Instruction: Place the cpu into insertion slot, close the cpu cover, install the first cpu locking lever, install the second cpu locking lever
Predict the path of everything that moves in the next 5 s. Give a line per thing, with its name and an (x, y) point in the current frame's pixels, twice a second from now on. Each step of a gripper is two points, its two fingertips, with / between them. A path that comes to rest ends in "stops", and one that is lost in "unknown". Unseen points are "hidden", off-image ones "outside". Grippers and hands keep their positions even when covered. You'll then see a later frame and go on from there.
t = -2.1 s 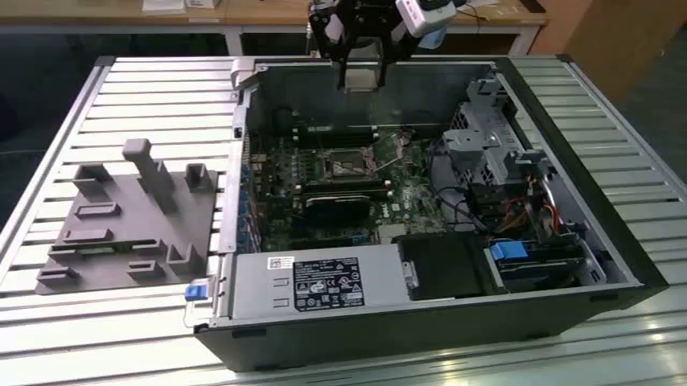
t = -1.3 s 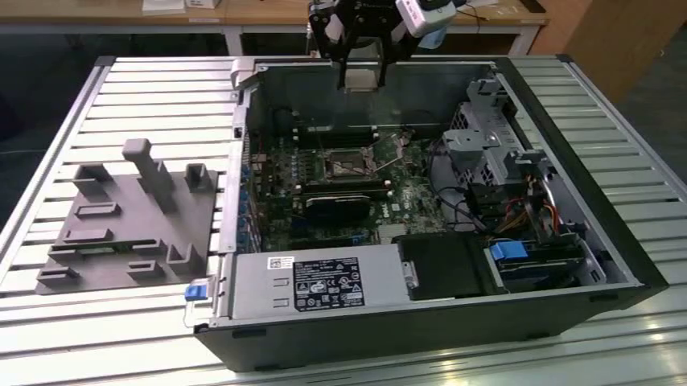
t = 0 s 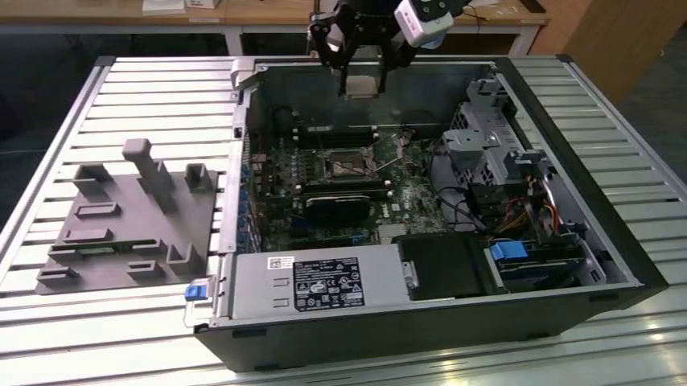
silver square CPU chip: (361, 87) (361, 91) (361, 95) (361, 98) (361, 100) (361, 102) (361, 105) (361, 109) (361, 112) stops
gripper: (378, 89)/(346, 89) (378, 93)/(346, 93) (378, 96)/(346, 97) (378, 99)/(346, 99) (377, 101)/(346, 102) (377, 104)/(346, 104) (377, 107)/(346, 107) (377, 110)/(346, 110) (377, 114)/(347, 112) (378, 117)/(348, 113) (378, 120)/(349, 114)

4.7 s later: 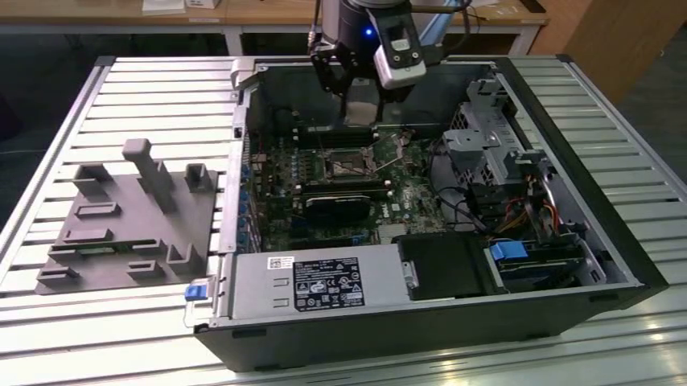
gripper: (378, 118)/(348, 113) (379, 121)/(349, 114) (379, 123)/(350, 115) (379, 125)/(352, 115) (379, 126)/(353, 115) (379, 128)/(354, 115) (379, 130)/(356, 115) (379, 131)/(358, 116) (379, 133)/(359, 116) stops

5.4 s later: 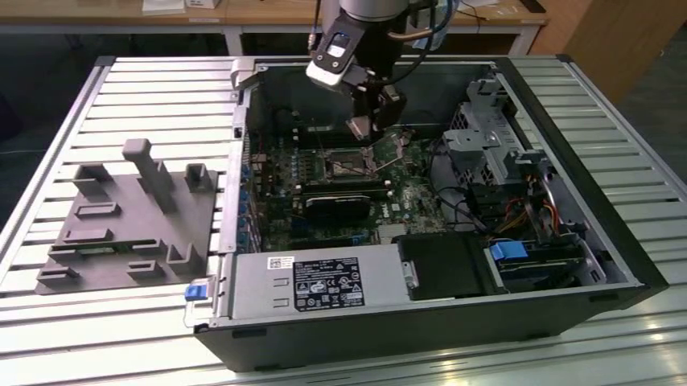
silver square CPU chip: (364, 127) (364, 128) (364, 129) (364, 131) (364, 132) (363, 133) (362, 135) (360, 137) (359, 139) stops
gripper: (376, 138)/(363, 119) (375, 140)/(365, 120) (374, 143)/(366, 123) (373, 145)/(367, 125) (372, 146)/(367, 126) (370, 146)/(366, 125) (368, 148)/(364, 127) (366, 148)/(362, 128) (364, 150)/(360, 130) (363, 154)/(359, 134) (361, 157)/(358, 137)

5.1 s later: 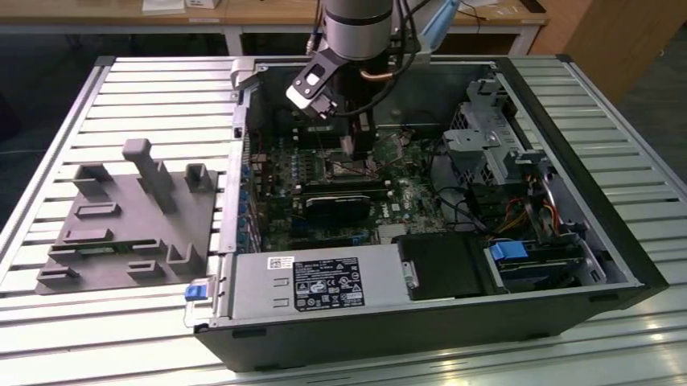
silver square CPU chip: (356, 145) (355, 147) (354, 149) (353, 150) (352, 152) (351, 153) (350, 155) (350, 156) stops
gripper: (361, 158)/(357, 138) (360, 160)/(356, 140) (359, 162)/(355, 142) (357, 163)/(353, 143) (355, 165)/(351, 145) (354, 165)/(350, 146) (353, 167)/(350, 148) (353, 168)/(350, 149) stops

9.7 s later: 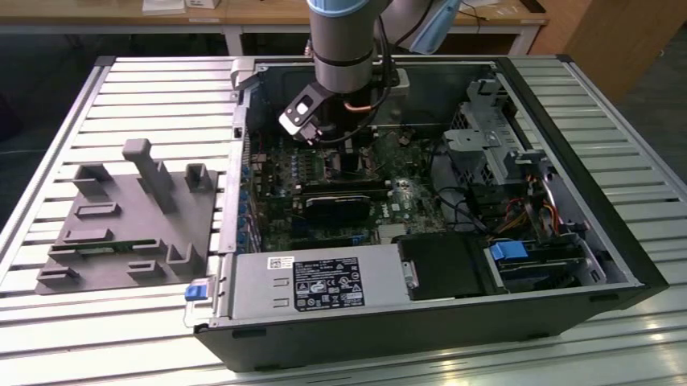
gripper: (349, 175)/(347, 152) (349, 175)/(347, 152) (350, 174)/(347, 151) (350, 171)/(347, 149) (350, 171)/(347, 149) (350, 170)/(348, 150) (349, 167)/(348, 154) (349, 163)/(348, 159) stops

